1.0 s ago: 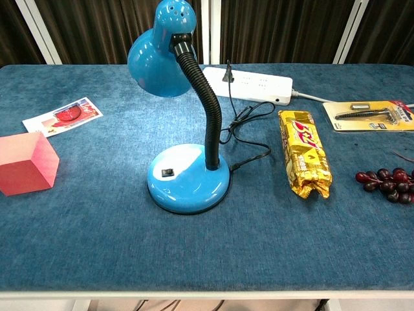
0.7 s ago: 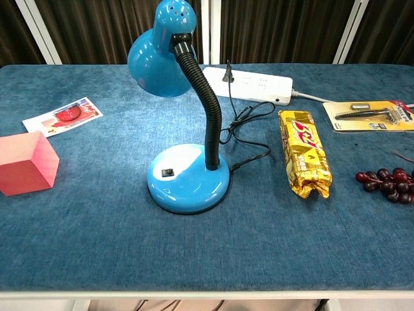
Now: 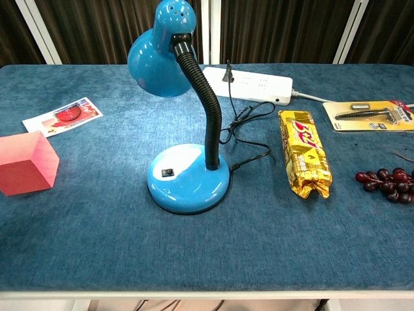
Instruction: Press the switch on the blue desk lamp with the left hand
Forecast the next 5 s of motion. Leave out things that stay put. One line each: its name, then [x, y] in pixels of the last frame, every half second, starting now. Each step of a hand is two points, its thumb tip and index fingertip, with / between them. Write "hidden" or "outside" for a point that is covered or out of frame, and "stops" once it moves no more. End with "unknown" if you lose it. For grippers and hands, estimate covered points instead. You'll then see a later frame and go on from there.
left robot hand: outside [27, 194]/[82, 138] [81, 205]/[127, 161] [100, 209]/[146, 166] [112, 213]/[158, 171] [117, 211]/[162, 170] [119, 212]/[164, 170] [123, 215]/[169, 174] [124, 216]/[170, 173] [125, 217]/[173, 174] [127, 216]/[174, 174]

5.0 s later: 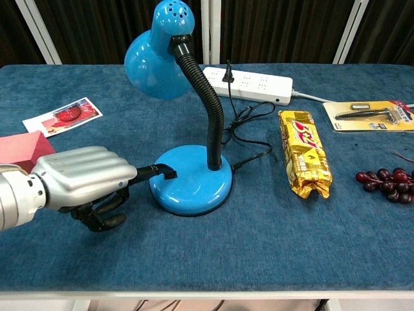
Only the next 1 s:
left robot hand: [127, 216]/[174, 174] [92, 181]/[136, 132] outside

